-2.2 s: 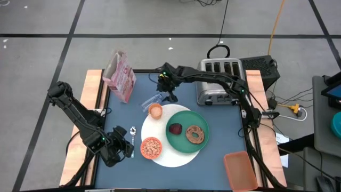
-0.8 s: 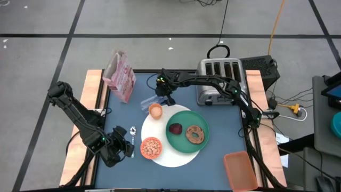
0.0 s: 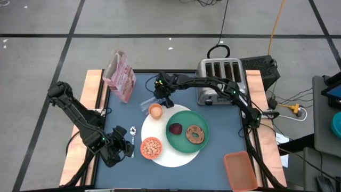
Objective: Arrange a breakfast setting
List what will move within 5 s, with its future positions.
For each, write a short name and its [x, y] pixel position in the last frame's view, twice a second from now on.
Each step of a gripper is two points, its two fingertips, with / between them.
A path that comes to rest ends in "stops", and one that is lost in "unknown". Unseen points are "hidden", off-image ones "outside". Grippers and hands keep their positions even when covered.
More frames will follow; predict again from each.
clear plastic cup: [151, 105] [151, 103] [151, 101] [150, 92] stops
robot's left gripper: [129, 143]/[134, 145] [132, 141]/[136, 143] [133, 138]/[137, 140] [136, 126]/[140, 127] [130, 109]/[135, 110] [130, 106]/[135, 107] [134, 110]/[138, 112] [136, 104]/[141, 106] [137, 98]/[142, 100] [142, 96]/[146, 97] [144, 97]/[145, 97]
robot's right gripper: [158, 104]/[154, 96] [158, 104]/[154, 96] [157, 102]/[154, 93] [157, 94]/[155, 85] stops

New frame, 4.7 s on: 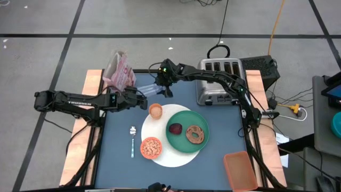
clear plastic cup: [149, 91] [149, 91] [147, 95] [149, 90] [156, 86] [161, 86] [164, 87] [166, 88] stops
robot's left gripper: [142, 96]/[146, 98] [145, 97]/[146, 97] [146, 96]/[146, 97] [148, 92]/[149, 93] [155, 86]/[156, 87] [164, 86]/[165, 87] [165, 89]/[165, 89] [166, 90]/[167, 90] [168, 85]/[170, 88] [166, 85]/[169, 89] [167, 79]/[170, 83]
robot's right gripper: [156, 93]/[154, 83] [157, 93]/[154, 84] [159, 91]/[158, 80] [169, 88]/[167, 75] [175, 90]/[171, 76] [185, 91]/[181, 78] [192, 92]/[189, 78] [194, 93]/[192, 80] stops

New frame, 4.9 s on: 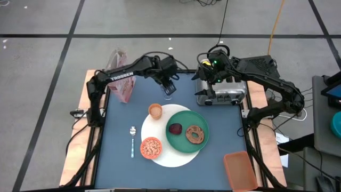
robot's left gripper: [166, 82]/[169, 86] [165, 67]/[168, 72] [142, 67]/[145, 73] [129, 88]/[131, 93] [131, 99]/[131, 104] [133, 104]/[133, 109] [135, 108]/[134, 113] stops
robot's right gripper: [194, 93]/[192, 80] [195, 94]/[192, 80] [202, 95]/[200, 81] [211, 96]/[212, 83] [217, 95]/[218, 81] [217, 94]/[218, 80] [218, 94]/[219, 80] [219, 97]/[220, 84] [217, 102]/[217, 90] [218, 106]/[216, 95] [214, 114]/[212, 102]

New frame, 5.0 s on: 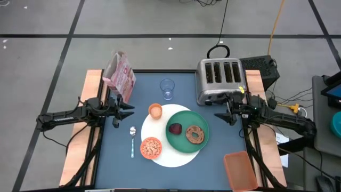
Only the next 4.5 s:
robot's right gripper: [214, 114]/[212, 102] [212, 118]/[210, 107] [211, 122]/[210, 109] stops

